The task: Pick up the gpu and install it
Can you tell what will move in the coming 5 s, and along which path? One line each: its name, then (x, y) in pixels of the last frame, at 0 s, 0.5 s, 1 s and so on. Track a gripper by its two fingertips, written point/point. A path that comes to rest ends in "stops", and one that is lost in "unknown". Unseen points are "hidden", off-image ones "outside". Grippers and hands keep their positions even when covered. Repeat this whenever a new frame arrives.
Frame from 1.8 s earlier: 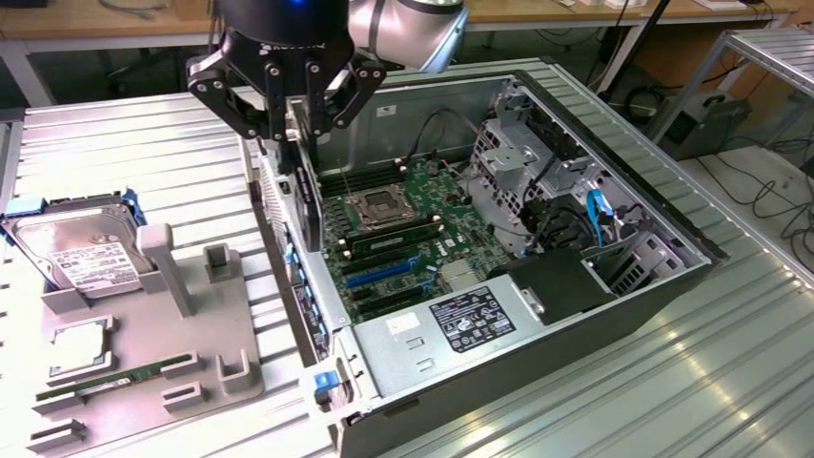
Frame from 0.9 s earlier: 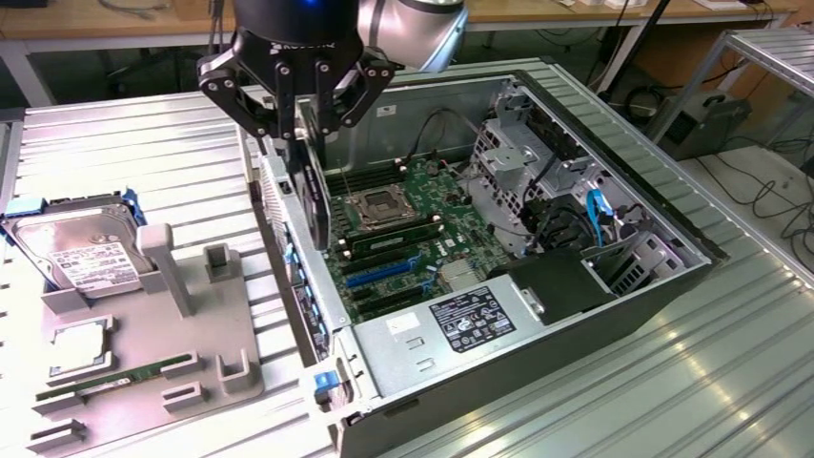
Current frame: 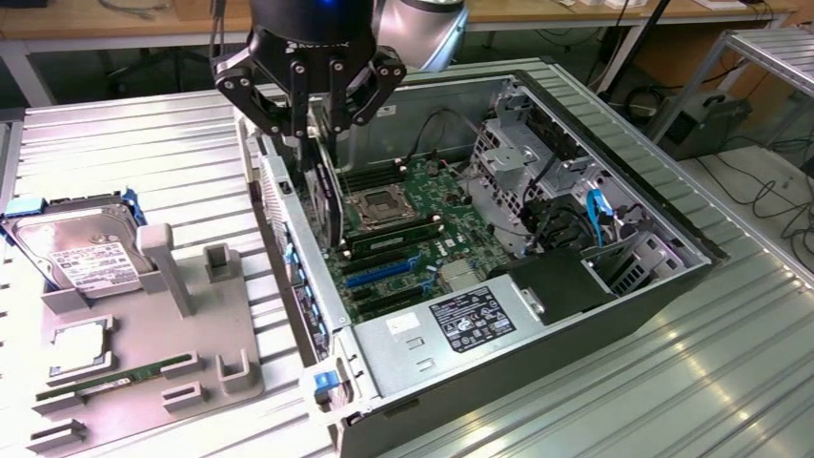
black graphics card: (323, 183) (328, 183) (333, 182) (338, 181) (343, 180) (349, 179) (353, 178) (357, 177) (361, 177) (366, 176) (370, 175)
gripper: (326, 159)/(307, 162) (331, 159)/(312, 161) (336, 158)/(318, 160) (341, 157)/(323, 159) (346, 156)/(328, 158) (351, 155)/(333, 157) (354, 154)/(336, 157) (357, 154)/(339, 156) (361, 153)/(343, 155) (365, 152)/(347, 155) (370, 151)/(353, 154)

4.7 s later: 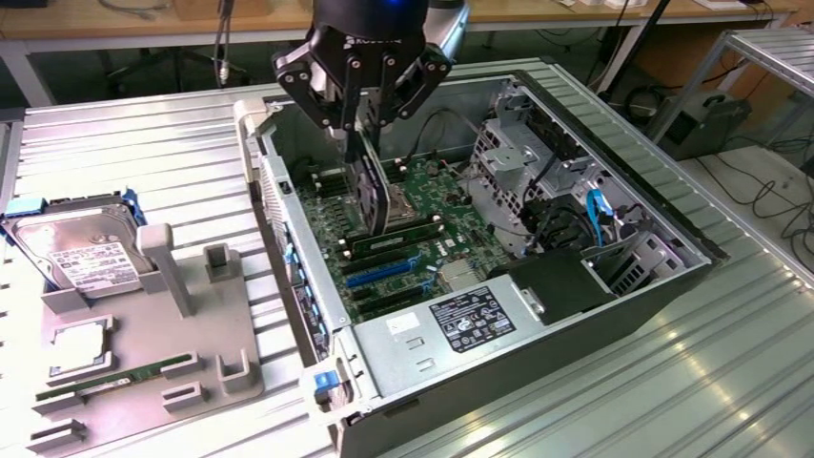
black graphics card: (368, 176) (371, 175) (375, 174) (378, 174) (381, 173) (388, 172) (397, 170) (404, 169) (409, 169) (413, 168) (417, 167)
gripper: (367, 152)/(350, 154) (372, 151)/(354, 154) (374, 151)/(357, 153) (378, 150)/(360, 152) (381, 149)/(364, 152) (387, 148)/(369, 151) (394, 147)/(377, 149) (402, 146)/(385, 148) (407, 145)/(391, 147) (411, 144)/(394, 147) (415, 144)/(399, 146)

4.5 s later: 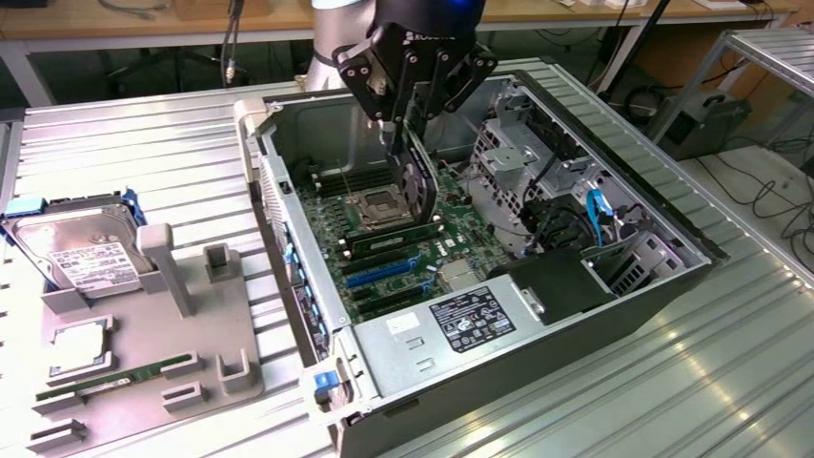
black graphics card: (413, 168) (417, 167) (421, 167) (424, 166) (427, 165) (430, 164) (433, 164) (435, 164) (437, 163) stops
gripper: (411, 144)/(394, 147) (415, 144)/(399, 146) (418, 143)/(402, 145) (421, 143)/(405, 145) (425, 142)/(409, 144) (427, 141)/(412, 144) (430, 141)/(414, 143) (432, 141)/(417, 143) (435, 140)/(419, 143) stops

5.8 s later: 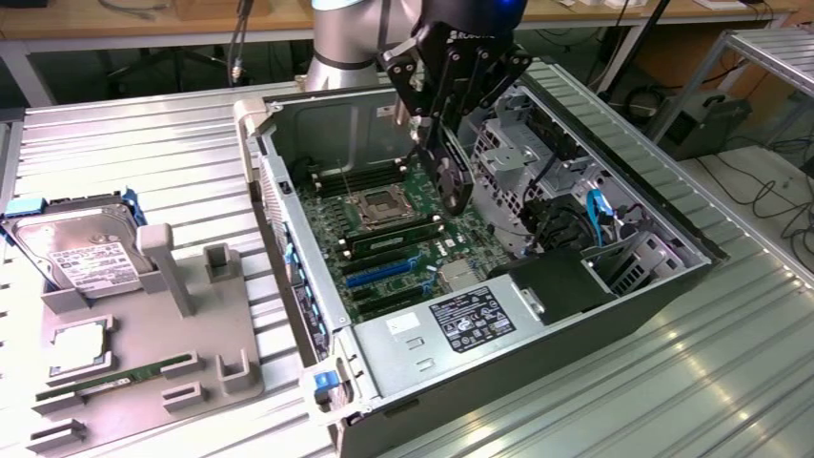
black graphics card: (446, 163) (449, 162) (451, 162) (454, 162) (456, 162) (458, 162) (460, 162) (463, 162) stops
gripper: (444, 139)/(429, 141) (447, 139)/(431, 141) (449, 139)/(434, 141) (452, 139)/(437, 141) (454, 139)/(440, 141) (457, 139)/(442, 141) (459, 139)/(445, 142) (461, 140)/(447, 142) stops

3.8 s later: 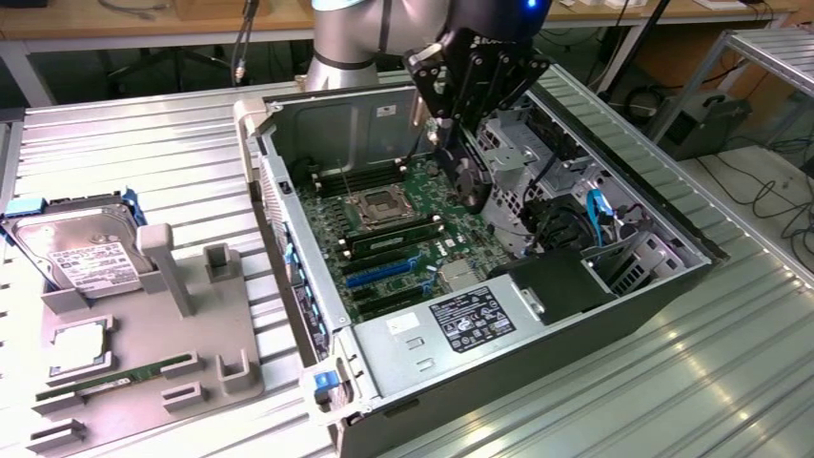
black graphics card: (464, 162) (466, 162) (468, 162) (470, 162) (472, 162) (473, 162) (475, 162) stops
gripper: (462, 140)/(448, 142) (464, 140)/(450, 142) (466, 140)/(452, 142) (468, 140)/(454, 142) (470, 140)/(456, 142) (472, 140)/(458, 142) (473, 140)/(459, 142) stops

